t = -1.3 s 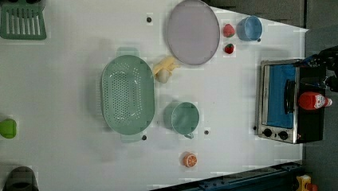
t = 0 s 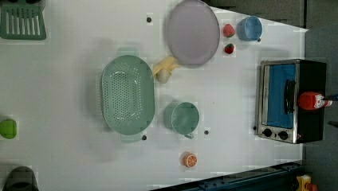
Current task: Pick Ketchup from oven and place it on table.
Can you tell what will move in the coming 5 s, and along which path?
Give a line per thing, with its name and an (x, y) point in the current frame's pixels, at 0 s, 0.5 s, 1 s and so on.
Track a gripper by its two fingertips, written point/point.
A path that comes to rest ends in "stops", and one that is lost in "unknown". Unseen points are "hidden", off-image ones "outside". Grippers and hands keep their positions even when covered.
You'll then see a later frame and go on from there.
red ketchup bottle: (314, 101) (314, 101) (315, 102) (320, 97) (326, 91) (323, 86) (293, 90) (246, 102) (224, 107) (219, 100) (218, 96)
black robot gripper: (323, 98)/(328, 123) (333, 96)/(335, 118) (316, 93)/(319, 116) (323, 88)/(326, 109) (329, 82)/(333, 102) (327, 77)/(333, 97) (295, 81)/(302, 99) (246, 92)/(253, 107) (224, 98)/(230, 112) (226, 90)/(231, 109) (259, 73)/(265, 98)

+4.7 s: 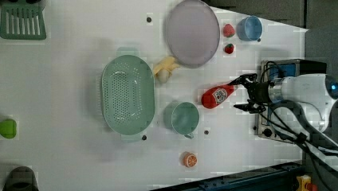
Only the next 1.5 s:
black robot gripper: (228, 84)/(234, 106) (279, 69)/(285, 96) (309, 69)/(314, 99) (332, 70)/(334, 101)

